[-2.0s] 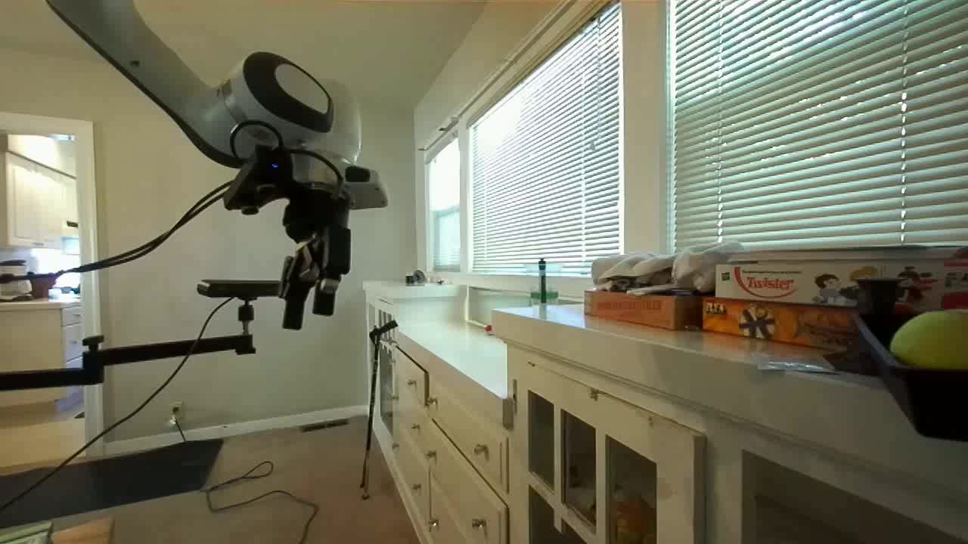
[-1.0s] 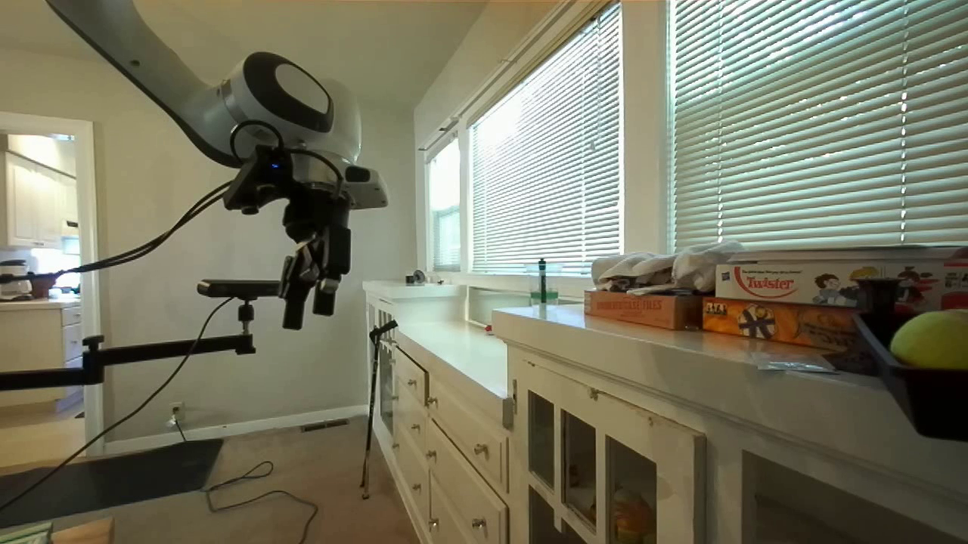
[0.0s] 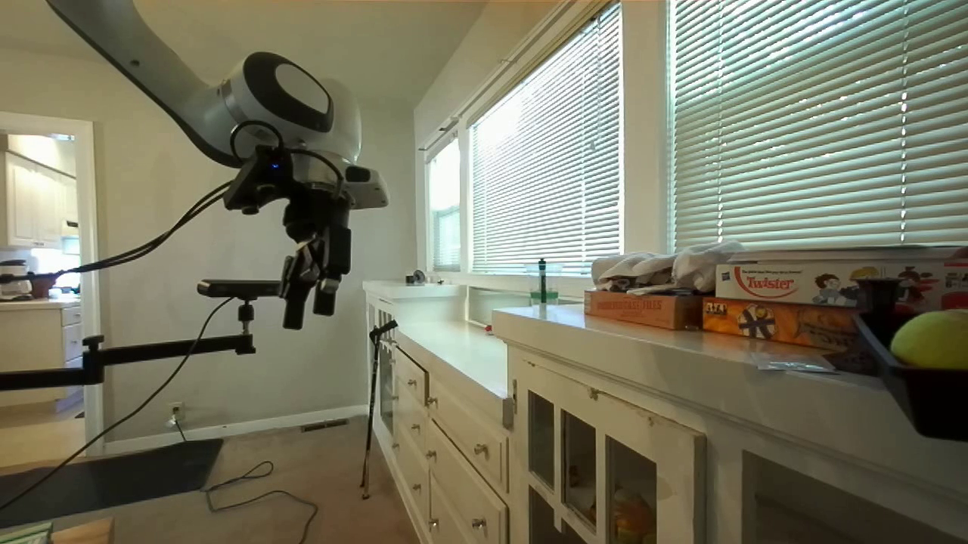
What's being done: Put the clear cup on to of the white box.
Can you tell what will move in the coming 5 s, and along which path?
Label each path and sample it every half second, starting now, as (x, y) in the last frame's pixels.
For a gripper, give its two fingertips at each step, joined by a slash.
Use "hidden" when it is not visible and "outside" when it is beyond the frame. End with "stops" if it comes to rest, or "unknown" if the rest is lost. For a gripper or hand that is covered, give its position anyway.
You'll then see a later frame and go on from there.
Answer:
gripper: (325, 313)/(296, 328) (388, 290)/(359, 300) (464, 242)/(429, 255) (517, 211)/(479, 226) (527, 210)/(488, 224) (536, 207)/(497, 221) (567, 199)/(528, 212) (577, 214)/(538, 224) (580, 224)/(542, 232) (591, 229)/(552, 237) (598, 244)/(559, 250)

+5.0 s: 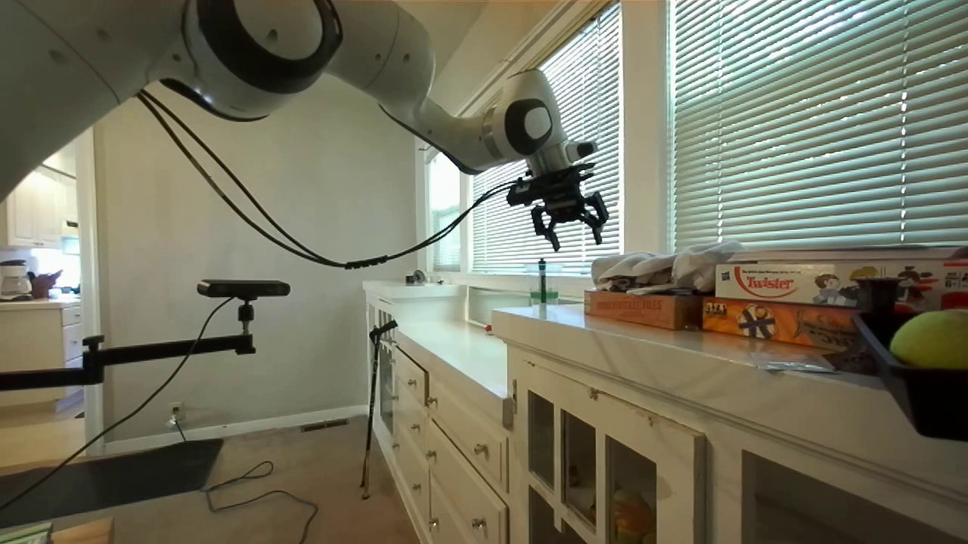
clear plastic cup with green band: (544, 287) (544, 287) (544, 287) (544, 287) (544, 287) (543, 287) (552, 280) (578, 255) (622, 213) (664, 169) (685, 162)
green marker: (543, 283) (543, 283) (543, 283) (543, 283) (549, 283) (548, 284) (548, 281) (568, 259) (613, 218) (652, 174) (679, 165)
gripper: (598, 244)/(559, 250) (582, 244)/(546, 249) (574, 251)/(538, 254) (576, 257)/(541, 259) (574, 263)/(547, 265) (564, 270)/(558, 271) (563, 263)/(560, 263) (592, 241)/(589, 241) (637, 184)/(635, 184) (677, 143)/(675, 143) (699, 138)/(697, 137)

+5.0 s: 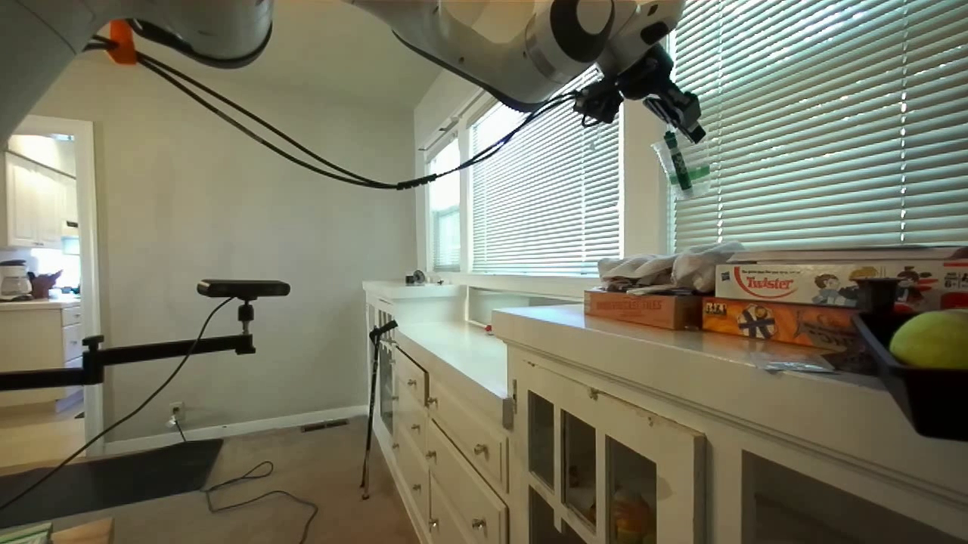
clear plastic cup with green band: (685, 162) (719, 184) (802, 182) (818, 189) (820, 196) (825, 200) stops
green marker: (679, 165) (705, 186) (780, 187) (790, 190) (790, 195) (795, 202) stops
gripper: (699, 138)/(697, 137) (730, 156)/(727, 156) (826, 146)/(823, 146) (832, 151)/(831, 150) (828, 161)/(827, 161) (831, 169)/(826, 168) (836, 149)/(819, 146) (813, 97)/(771, 104) (727, 107)/(688, 107) (686, 132)/(649, 137) (650, 166)/(615, 174)

